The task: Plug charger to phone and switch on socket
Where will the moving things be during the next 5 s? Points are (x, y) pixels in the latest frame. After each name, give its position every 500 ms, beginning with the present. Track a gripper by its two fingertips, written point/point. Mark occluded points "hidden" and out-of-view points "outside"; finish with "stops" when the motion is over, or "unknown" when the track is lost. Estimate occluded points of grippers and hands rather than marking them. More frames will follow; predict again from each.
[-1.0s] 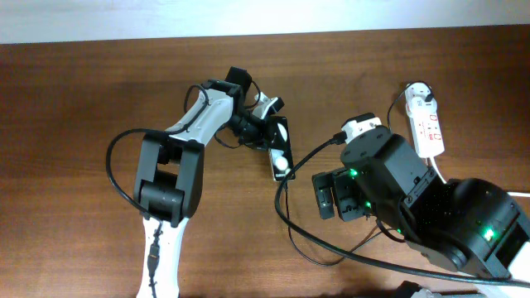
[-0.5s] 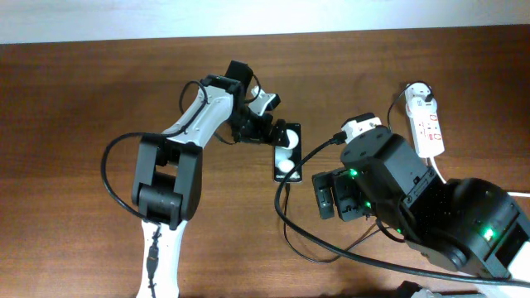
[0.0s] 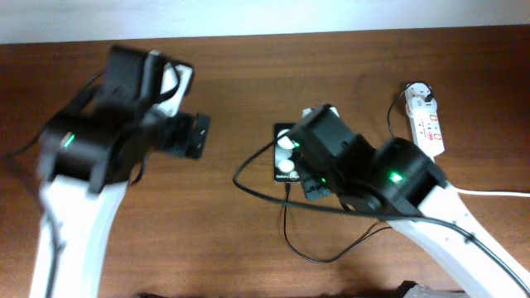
robot's left gripper: (153, 112)/(203, 127) (60, 214)/(134, 229) outside outside outside outside outside outside outside outside (108, 205)/(162, 202)
robot's right gripper: (309, 169)/(328, 162) (416, 144)/(418, 145) (470, 134)/(470, 134) (447, 114)/(447, 114) (438, 110)/(439, 110) (436, 115)/(436, 115) (445, 127)/(445, 127) outside (510, 62)/(522, 68) outside outside

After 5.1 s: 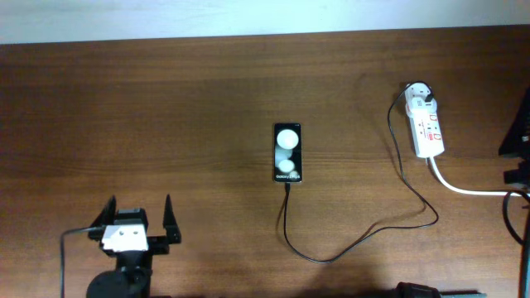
robot's left gripper: (115, 198)/(166, 195) (132, 190)/(177, 188) (127, 191)/(173, 187) stops
robot's right gripper: outside outside outside outside (473, 162)/(513, 176) (451, 165)/(481, 188) (448, 176)/(474, 205) (402, 176)/(449, 183) stops

